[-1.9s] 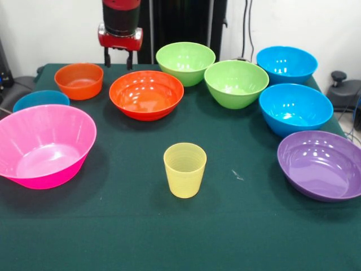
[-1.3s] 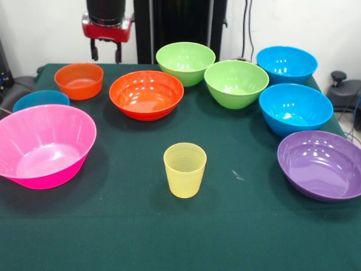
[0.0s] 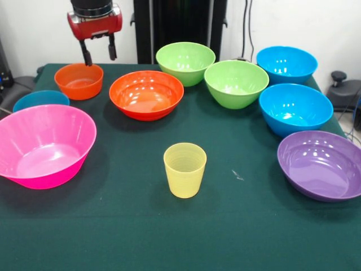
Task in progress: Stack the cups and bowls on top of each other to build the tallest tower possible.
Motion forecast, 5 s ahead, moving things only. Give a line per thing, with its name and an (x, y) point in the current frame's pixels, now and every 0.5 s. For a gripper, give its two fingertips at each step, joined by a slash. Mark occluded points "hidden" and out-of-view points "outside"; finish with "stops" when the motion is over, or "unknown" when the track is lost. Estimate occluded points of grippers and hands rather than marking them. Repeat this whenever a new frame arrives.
small orange bowl: (79, 81) (79, 81) (79, 81) (79, 81) (79, 81) (81, 81) (95, 71) (103, 65) (105, 66) (105, 71) (103, 77)
gripper: (114, 60)/(96, 65) (120, 64)/(103, 69) (117, 69)/(100, 74) (113, 75)/(98, 80) (115, 73)/(100, 77) (122, 69)/(108, 74) (127, 65)/(114, 70) (127, 63)/(114, 68) (126, 61)/(113, 66) (121, 61)/(108, 65) (116, 64)/(103, 67)

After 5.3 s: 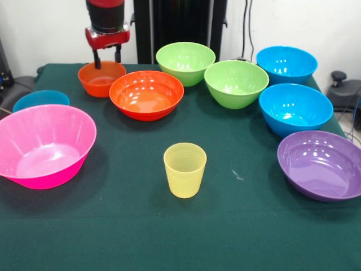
small orange bowl: (102, 79) (102, 79) (102, 79) (102, 79) (103, 77) (106, 75) (106, 75) (106, 75) (103, 73) (98, 71) (84, 57)
gripper: (119, 65)/(105, 68) (120, 65)/(106, 68) (120, 65)/(105, 68) (125, 69)/(111, 73) (136, 74)/(123, 78) (132, 75)/(129, 77) (129, 75)/(129, 75) (129, 75)/(129, 75) (127, 73)/(127, 73) (121, 69)/(121, 69) (110, 57)/(110, 57)

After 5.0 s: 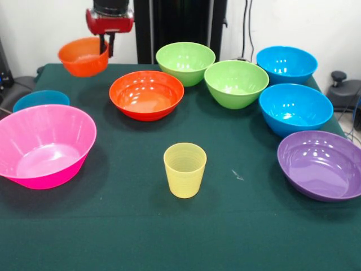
small orange bowl: (84, 57) (67, 34) (63, 23) (92, 23) (106, 29) (113, 40) (122, 60) (140, 79) (160, 89) (162, 71) (154, 55)
gripper: (110, 57)/(110, 57) (97, 42)/(97, 42) (95, 32)/(95, 32) (124, 31)/(124, 31) (139, 38)/(139, 38) (144, 42)/(144, 42) (153, 62)/(153, 62) (171, 88)/(171, 88) (188, 102)/(188, 102) (190, 85)/(190, 85) (182, 69)/(182, 69)

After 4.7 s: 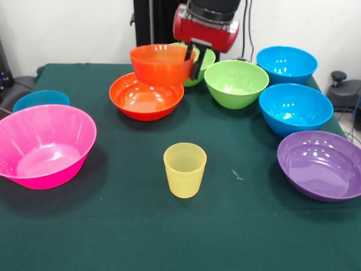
small orange bowl: (162, 64) (150, 53) (140, 60) (138, 77) (143, 80) (148, 81) (149, 85) (155, 87) (166, 89) (175, 94) (176, 103)
gripper: (190, 80)/(190, 80) (178, 68)/(178, 68) (170, 77)/(170, 77) (168, 96)/(168, 96) (173, 99)/(173, 99) (180, 99)/(180, 99) (181, 105)/(181, 105) (184, 106)/(184, 106) (197, 107)/(197, 107) (208, 114)/(208, 114) (208, 123)/(208, 123)

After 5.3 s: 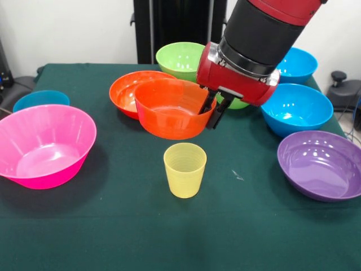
small orange bowl: (175, 108) (177, 107) (193, 107) (205, 110) (201, 116) (197, 118) (196, 118) (195, 117) (187, 118) (180, 120) (182, 123)
gripper: (205, 127)/(205, 127) (207, 126)/(207, 126) (223, 126)/(223, 126) (235, 130)/(235, 130) (233, 136)/(233, 136) (227, 137)/(227, 137) (227, 137)/(227, 137) (226, 136)/(226, 136) (216, 138)/(216, 138) (210, 139)/(210, 139) (212, 141)/(212, 141)

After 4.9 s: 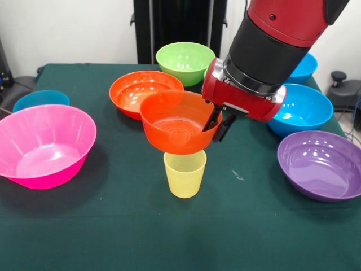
small orange bowl: (181, 122) (184, 127) (187, 134) (190, 140) (190, 142) (192, 140) (193, 138) (193, 137) (191, 139) (188, 140) (186, 140)
gripper: (211, 140)/(211, 140) (214, 145)/(214, 145) (216, 151)/(216, 151) (220, 155)/(220, 155) (220, 157)/(220, 157) (221, 156)/(221, 156) (224, 154)/(224, 154) (224, 155)/(224, 155) (223, 158)/(223, 158) (217, 156)/(217, 156) (214, 157)/(214, 157)

